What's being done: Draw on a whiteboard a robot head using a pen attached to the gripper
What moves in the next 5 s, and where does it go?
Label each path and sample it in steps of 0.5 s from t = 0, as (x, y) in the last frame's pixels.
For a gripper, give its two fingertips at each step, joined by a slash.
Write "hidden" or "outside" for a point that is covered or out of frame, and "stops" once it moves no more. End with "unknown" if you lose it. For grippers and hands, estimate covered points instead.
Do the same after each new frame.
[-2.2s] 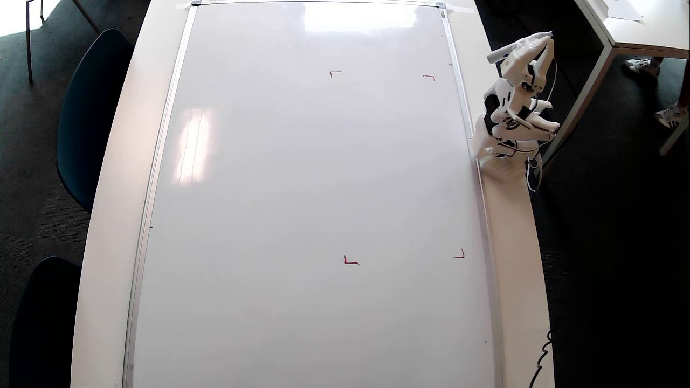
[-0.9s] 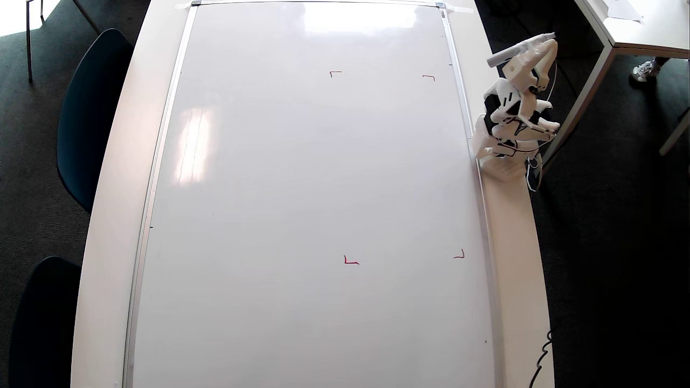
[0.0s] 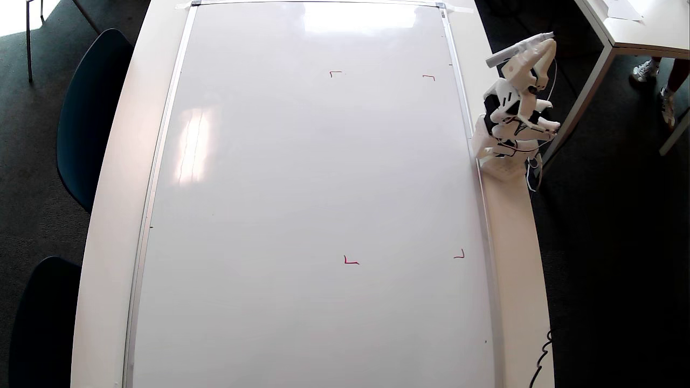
white marker pen: (520, 48) (501, 38) hidden (375, 87) (365, 158) (365, 190) (370, 206) (373, 210) (391, 209) (415, 206) (425, 201)
white robot gripper: (551, 40)/(554, 42) (530, 25)/(535, 27) outside (360, 94)/(363, 99) (352, 170)/(356, 174) (351, 204)/(355, 208) (357, 221)/(361, 224) (361, 225)/(365, 228) (381, 223)/(386, 227) (408, 220)/(412, 223) (418, 214)/(423, 218)

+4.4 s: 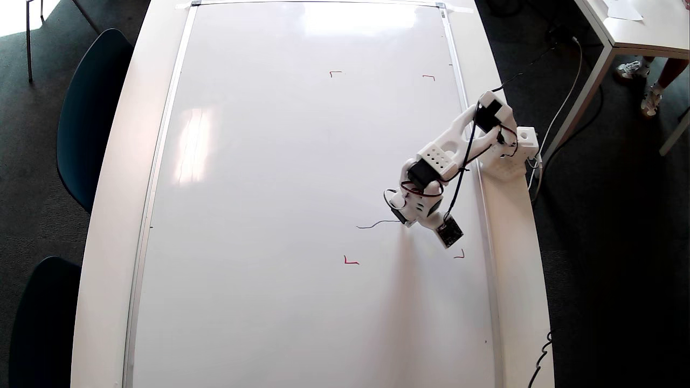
white marker pen: (413, 207) (423, 202) (431, 194) (429, 174) (427, 154) (426, 133) (424, 112) (412, 103) (395, 106) (383, 129) (372, 152)
white robot gripper: (405, 221)/(410, 224) (416, 216)/(420, 219) (424, 207)/(429, 210) (422, 186)/(426, 189) (419, 166)/(423, 168) (418, 144)/(422, 147) (415, 122)/(419, 125) (401, 112)/(406, 115) (384, 115)/(388, 118) (372, 139)/(376, 143) (360, 164)/(364, 167)

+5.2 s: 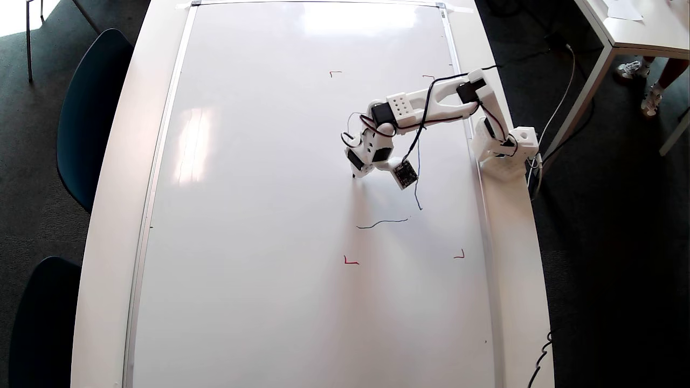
white marker pen: (368, 162) (371, 190) (377, 200) (383, 189) (384, 191) (382, 195) (378, 193) (379, 185) (385, 183) (389, 186) (387, 190)
white robot gripper: (355, 174)/(359, 177) (358, 203)/(362, 207) (364, 214)/(369, 218) (372, 203)/(376, 207) (373, 205)/(377, 209) (371, 209)/(375, 213) (366, 207)/(370, 211) (368, 199)/(372, 204) (375, 196)/(379, 200) (380, 199)/(384, 202) (376, 204)/(381, 208)

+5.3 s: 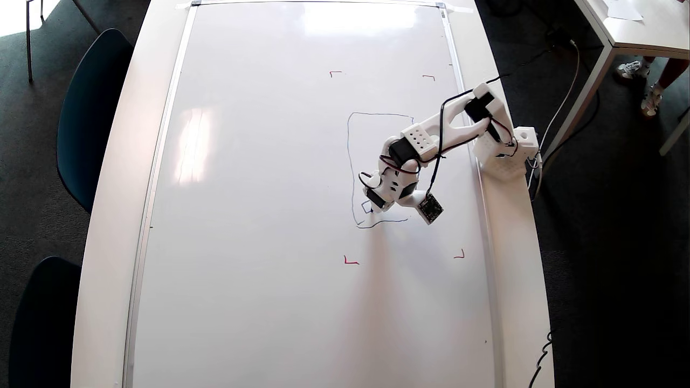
white marker pen: (384, 193) (389, 163) (391, 142) (388, 138) (384, 138) (379, 137) (375, 137) (377, 133) (381, 131) (383, 129) (387, 129)
white robot gripper: (373, 208)/(377, 212) (377, 175)/(382, 179) (381, 155)/(385, 159) (377, 150)/(382, 154) (373, 149)/(377, 153) (368, 148)/(373, 151) (362, 148)/(367, 151) (364, 143)/(369, 148) (370, 142)/(374, 145) (373, 140)/(378, 143) (376, 140)/(380, 143)

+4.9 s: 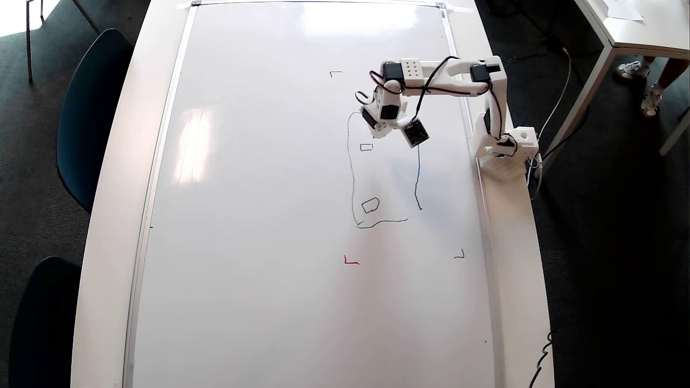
white marker pen: (385, 124) (394, 149) (390, 164) (389, 165) (390, 164) (390, 153) (405, 149) (406, 157) (399, 163) (394, 163) (388, 149)
white robot gripper: (374, 135)/(378, 138) (383, 161)/(387, 164) (381, 177)/(385, 180) (379, 177)/(384, 181) (381, 176)/(385, 180) (381, 165)/(385, 168) (397, 161)/(401, 164) (398, 170)/(402, 173) (390, 176)/(394, 179) (384, 177)/(388, 180) (376, 162)/(380, 166)

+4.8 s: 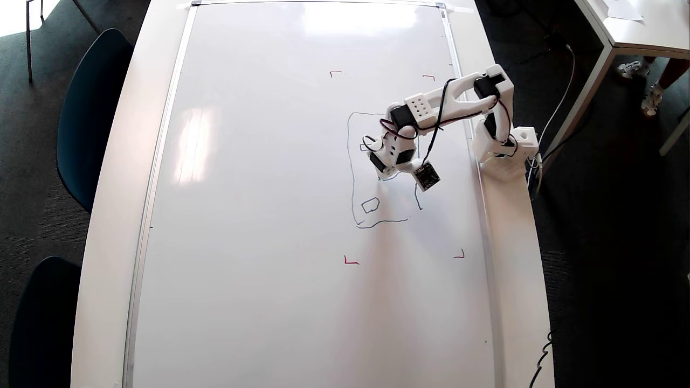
white marker pen: (391, 161) (383, 133) (377, 140) (371, 147) (364, 154) (349, 158) (346, 161) (342, 164) (343, 152) (346, 158) (348, 132)
white robot gripper: (381, 175)/(385, 178) (369, 143)/(373, 148) (363, 151)/(367, 155) (357, 159)/(362, 163) (351, 167)/(356, 170) (335, 170)/(340, 173) (332, 172)/(336, 176) (327, 176)/(331, 179) (328, 163)/(332, 167) (332, 170)/(337, 173) (333, 142)/(337, 146)

